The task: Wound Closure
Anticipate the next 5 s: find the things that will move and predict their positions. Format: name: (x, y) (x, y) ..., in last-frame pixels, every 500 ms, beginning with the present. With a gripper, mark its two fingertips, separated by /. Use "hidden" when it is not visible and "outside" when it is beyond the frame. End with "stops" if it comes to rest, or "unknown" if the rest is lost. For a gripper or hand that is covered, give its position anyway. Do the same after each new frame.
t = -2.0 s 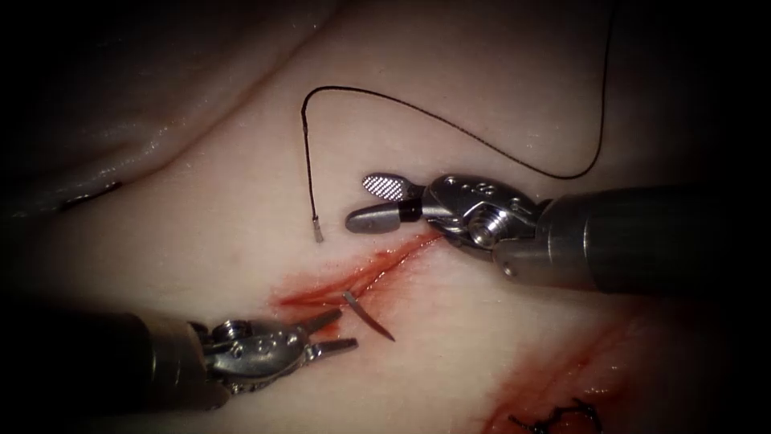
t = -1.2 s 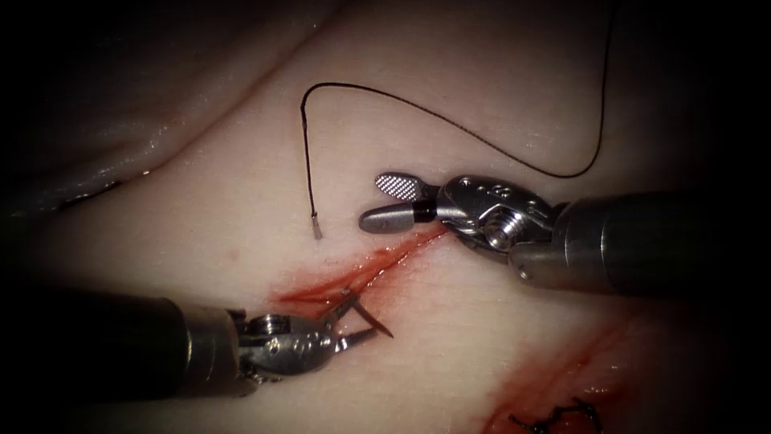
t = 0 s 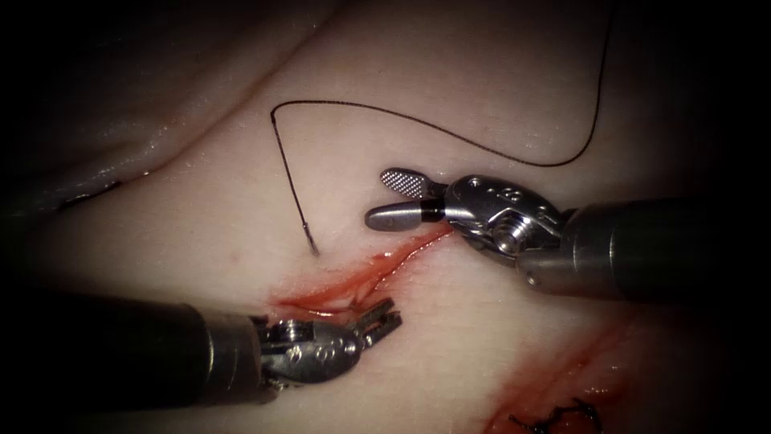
curved suture needle: (345, 289) (360, 313) (374, 315) (377, 309) (359, 259) (378, 256) (397, 272) (406, 278) (411, 280) (411, 274) (409, 272)
black suture thread: (446, 127) (458, 143) (465, 156) (454, 152) (397, 127) (390, 130) (399, 131) stops
left gripper: (392, 301)/(400, 318) (426, 350)/(436, 368) (432, 352)/(441, 374) (430, 346)/(439, 371) (419, 297)/(426, 323) (431, 305)/(434, 330) (441, 329)/(442, 352) (446, 337)/(447, 359) (442, 341)/(444, 372) (424, 339)/(429, 395) (399, 336)/(407, 400)
right gripper: (382, 175)/(366, 219) (408, 180)/(406, 188) (402, 188)/(399, 215) (399, 190)/(394, 233) (405, 181)/(400, 222) (410, 183)/(406, 222) (404, 201)/(403, 239) (392, 228)/(395, 265) (385, 239)/(389, 272) (384, 229)/(386, 251) (381, 221)/(381, 235)

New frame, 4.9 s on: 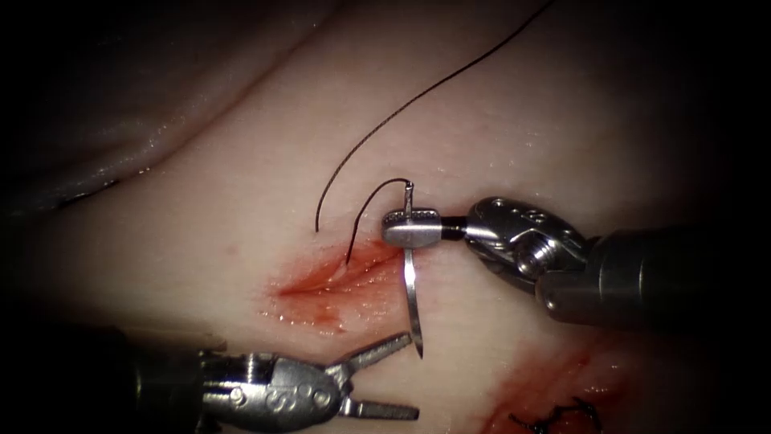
curved suture needle: (411, 269) (407, 281) (408, 285) (390, 289) (371, 293) (365, 293) (350, 278) (340, 275) stops
left gripper: (410, 338)/(418, 414) (373, 321)/(379, 352) (361, 292)/(364, 300) (349, 288)/(351, 296) (337, 285)/(338, 291) (330, 283)/(330, 290) (331, 285)/(330, 302) (328, 283)/(330, 315) (325, 278)/(330, 325) (324, 270)/(332, 326) (338, 301)/(354, 356)
right gripper: (383, 221)/(383, 234) (378, 223)/(377, 240) (381, 223)/(381, 242) (362, 224)/(362, 244) (343, 225)/(342, 247) (337, 224)/(337, 246) (328, 208)/(326, 230) (320, 208)/(318, 229) (314, 213)/(312, 233) stops

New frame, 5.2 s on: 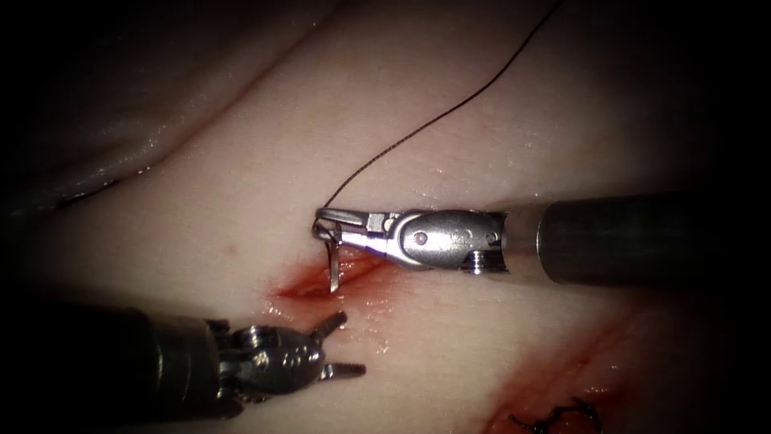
curved suture needle: (334, 275) (331, 272) (329, 268) (328, 266) (328, 267) (329, 272) (330, 281) (330, 290) (331, 306) (334, 317) (336, 321)
black suture thread: (406, 134) (406, 133) (405, 132) (405, 131) (404, 130) (404, 130) (404, 132) (404, 135) (402, 144) (402, 151) (402, 153)
left gripper: (345, 317)/(365, 370) (344, 334)/(361, 379) (343, 351)/(357, 389) (342, 362)/(353, 393) (340, 359)/(350, 389) (339, 360)/(347, 388) (339, 365)/(346, 390) (339, 369)/(345, 391) (337, 380)/(344, 398) (336, 388)/(341, 404) (335, 391)/(340, 406)
right gripper: (317, 212)/(313, 233) (315, 208)/(312, 228) (314, 204)/(310, 224) (313, 201)/(310, 222) (311, 200)/(307, 220) (308, 204)/(305, 224) (305, 216)/(303, 235) (304, 228)/(302, 245) (302, 250)/(302, 266) (302, 268)/(302, 285) (304, 280)/(305, 295)

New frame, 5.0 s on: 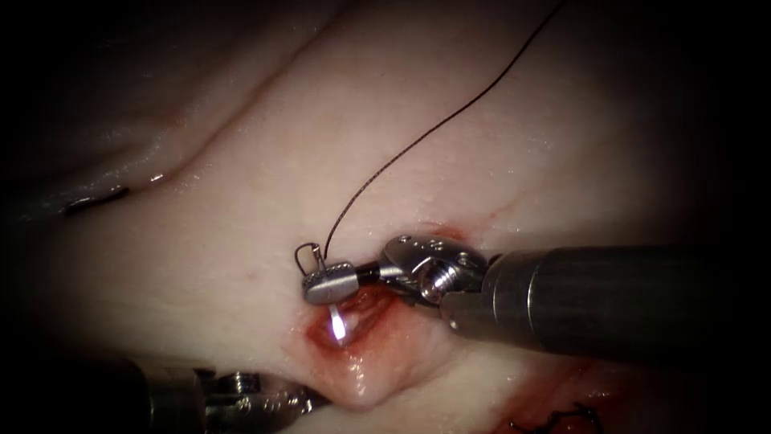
curved suture needle: (336, 321) (341, 332) (346, 343) (346, 344) (341, 329) (336, 315) (336, 311) (337, 310) (337, 310) (329, 299) (337, 307)
left gripper: (335, 391)/(340, 406) (332, 397)/(337, 412) (330, 404)/(335, 418) (334, 405)/(339, 418) (343, 395)/(347, 406) (353, 386)/(355, 395) (346, 356)/(358, 394) (355, 341)/(368, 385) (369, 331)/(380, 374) (373, 322)/(381, 351) (382, 335)/(388, 356)
right gripper: (304, 280)/(305, 295) (310, 291)/(311, 307) (314, 303)/(315, 319) (321, 303)/(324, 322) (336, 282)/(343, 311) (351, 260)/(361, 299) (396, 249)/(406, 288) (403, 246)/(413, 285) (402, 244)/(411, 284) (398, 245)/(407, 285) (393, 260)/(398, 281)

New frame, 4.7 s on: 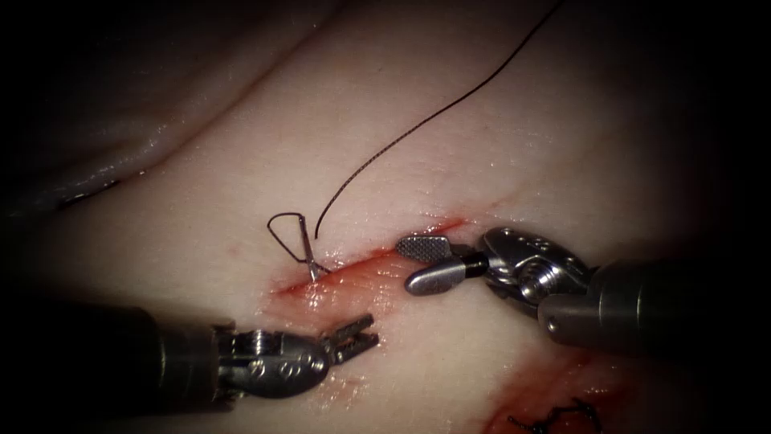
curved suture needle: (323, 292) (347, 317) (357, 362) (362, 378) (365, 386) (314, 339) (253, 294) (252, 280) (259, 282) stops
black suture thread: (385, 154) (393, 153) (400, 165) (400, 164) (398, 160) (393, 168) (373, 178) (369, 178) (370, 180) (370, 181) (361, 197)
left gripper: (371, 318)/(378, 339) (389, 346)/(395, 368) (389, 397)/(393, 419) outside outside (358, 395)/(365, 430) (292, 348)/(304, 383) (298, 345)/(310, 379) (306, 353)/(318, 388) stops
right gripper: (396, 246)/(405, 286) (392, 269)/(393, 278) (383, 294)/(398, 342) (360, 297)/(377, 354) (335, 295)/(349, 354) (336, 295)/(345, 344) (337, 293)/(343, 340) (322, 288)/(323, 338) (316, 280)/(313, 341) (306, 297)/(305, 306) (299, 346)/(298, 355)

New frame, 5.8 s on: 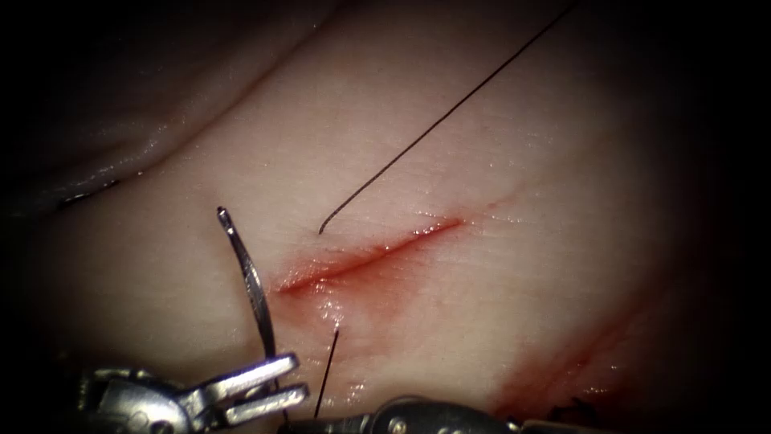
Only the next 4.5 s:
curved suture needle: (254, 291) (225, 276) (195, 261) (185, 250) (202, 243) (209, 238) (207, 237) (206, 235) (208, 236) (213, 236)
black suture thread: (346, 223) (342, 216) (339, 209) (339, 207) (336, 229) (326, 251) (322, 242) (320, 240) (320, 239) (323, 251)
left gripper: (296, 360)/(307, 392) (263, 342)/(275, 373) (231, 324)/(242, 355) (218, 310)/(230, 339) (233, 300)/(245, 329) (240, 294)/(251, 323) (238, 291)/(249, 320) (238, 288)/(249, 316) (240, 289)/(251, 316) (244, 289)/(255, 315)
right gripper: (287, 426)/(287, 432) (299, 372)/(294, 404) (312, 319)/(302, 374) (319, 308)/(310, 353) (319, 340)/(317, 350) outside outside (331, 343)/(324, 408) (330, 337)/(326, 367) (330, 333)/(328, 342)

